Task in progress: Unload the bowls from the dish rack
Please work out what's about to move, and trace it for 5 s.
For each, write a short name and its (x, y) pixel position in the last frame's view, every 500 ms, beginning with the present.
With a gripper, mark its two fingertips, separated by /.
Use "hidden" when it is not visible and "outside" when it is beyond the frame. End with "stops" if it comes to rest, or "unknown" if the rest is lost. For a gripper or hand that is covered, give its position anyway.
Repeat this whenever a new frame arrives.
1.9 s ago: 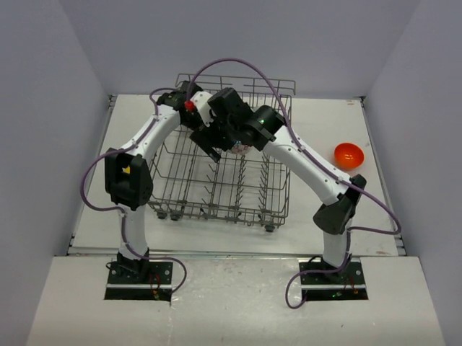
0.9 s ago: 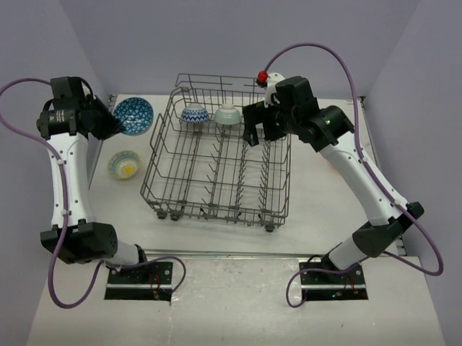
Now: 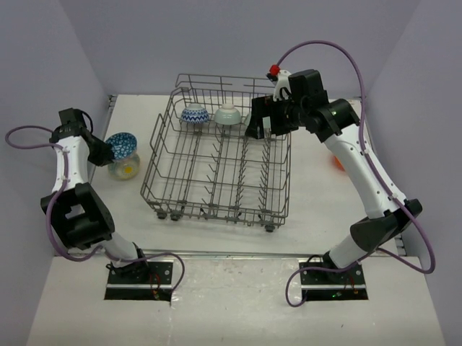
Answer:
blue floral bowl: (121, 146) (121, 154) (123, 159) (123, 162) stops
robot's left gripper: (113, 160)/(113, 160) (111, 167)/(111, 167) (113, 172)/(113, 171) (113, 174)/(115, 171) (108, 180)/(122, 163) (99, 151)/(111, 130) (126, 127)/(141, 113) (154, 125)/(169, 116) (160, 124)/(175, 115) (161, 120)/(176, 111) (161, 118)/(177, 109)
robot's right gripper: (247, 133)/(270, 127) (247, 131)/(270, 126) (248, 130)/(271, 126) (249, 130)/(271, 125) (250, 129)/(272, 126) (251, 128)/(274, 126) (234, 129)/(255, 113) (247, 125)/(263, 106) (253, 121)/(268, 102) (256, 130)/(270, 111) (256, 129)/(268, 110)

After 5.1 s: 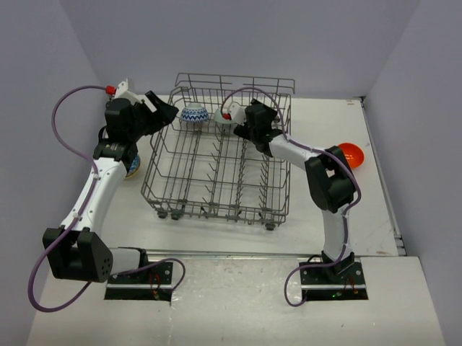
pale green bowl: hidden (258, 114) (258, 109) (261, 104) (256, 101) (247, 88) (262, 78) (313, 124) (337, 177) (343, 190) (347, 190)
robot's left gripper: (161, 118)/(177, 109) (162, 113)/(178, 105) (163, 114)/(179, 106) (167, 117)/(182, 109) (169, 123)/(183, 115) (171, 120)/(186, 112) (176, 107)/(190, 99) (185, 111)/(198, 103) (183, 118)/(197, 111) (186, 123)/(201, 116) (188, 119)/(203, 111)
robot's right gripper: (256, 129)/(268, 110) (259, 120)/(267, 107) (262, 112)/(264, 109) (267, 104)/(267, 104) (262, 100)/(262, 100) (249, 96)/(249, 96) (266, 75)/(267, 75) (359, 121)/(359, 121) (355, 190)/(355, 190) (361, 193)/(361, 193) (366, 194)/(366, 194)

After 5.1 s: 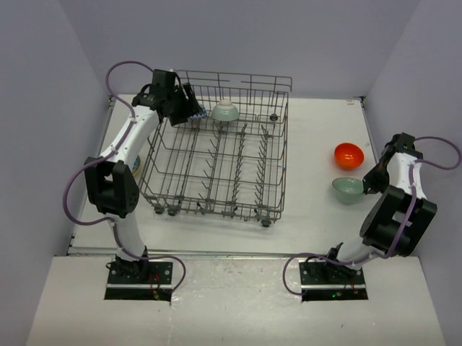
pale green bowl: (348, 190) (350, 187) (353, 186) (358, 189) stops
robot's left gripper: (189, 119)/(203, 112) (189, 118)/(204, 111) (190, 119)/(204, 111) (191, 118)/(205, 110) (189, 114)/(203, 107) (199, 106)/(209, 93) (187, 121)/(195, 106) (186, 130)/(194, 116) (190, 114)/(196, 101) (190, 114)/(197, 101) (189, 119)/(197, 105)
robot's right gripper: (366, 193)/(366, 193) (369, 185)/(369, 185) (368, 188)/(371, 191) (369, 187)/(376, 193) (356, 154)/(366, 161) (330, 136)/(342, 141) (322, 137)/(335, 141) (324, 143)/(337, 146) (325, 145)/(339, 147) (326, 146)/(340, 147) (330, 143)/(345, 145)

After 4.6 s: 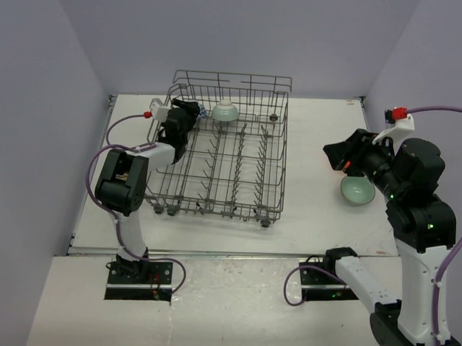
robot's left gripper: (188, 116)/(195, 103) (190, 120)/(198, 106) (191, 124)/(199, 109) (194, 118)/(202, 104) (195, 112)/(200, 105) (200, 107)/(201, 104) (200, 113)/(201, 111) (195, 99)/(202, 91) (168, 60)/(184, 50) (130, 104)/(130, 104) (124, 113)/(124, 113)
robot's right gripper: (326, 145)/(341, 147) (331, 143)/(345, 144) (329, 142)/(343, 143) (326, 144)/(341, 144) (326, 143)/(340, 142) (322, 146)/(336, 144) (321, 147)/(335, 145) (312, 145)/(327, 143) (281, 132)/(297, 128) (249, 108)/(263, 103) (225, 118)/(244, 104)

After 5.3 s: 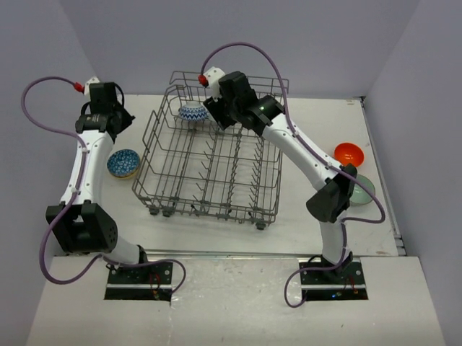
robot's left gripper: (127, 121)/(127, 121) (142, 148)/(142, 148) (146, 158)/(146, 158) (131, 157)/(145, 146) (125, 140)/(141, 126) (124, 145)/(140, 130) (131, 163)/(146, 149) (132, 167)/(148, 153) (135, 168)/(151, 154) stops
robot's right gripper: (219, 118)/(231, 108) (211, 114)/(224, 99) (223, 122)/(234, 108) (230, 134)/(239, 120) (227, 123)/(237, 109) (227, 128)/(236, 114) (222, 123)/(230, 109) (224, 122)/(232, 108) (227, 123)/(235, 109) (222, 114)/(234, 97) (224, 128)/(236, 111)

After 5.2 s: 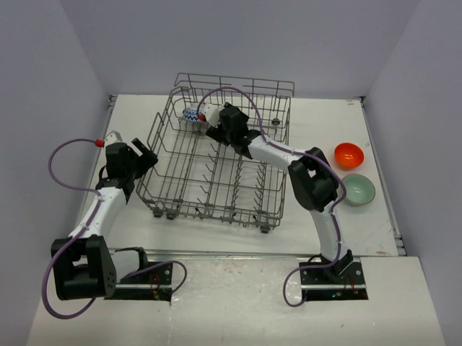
pale green bowl with white foot: hidden hidden hidden hidden hidden hidden hidden (229, 112) (227, 111) (225, 108) (223, 105)
robot's right gripper: (224, 133)/(236, 115) (221, 125)/(233, 108) (223, 130)/(235, 113) (225, 127)/(237, 111) (227, 125)/(239, 108) (225, 115)/(238, 97) (231, 112)/(241, 99) (233, 102)/(234, 101) (236, 106)/(238, 104) (229, 92)/(230, 91) (236, 94)/(238, 92)

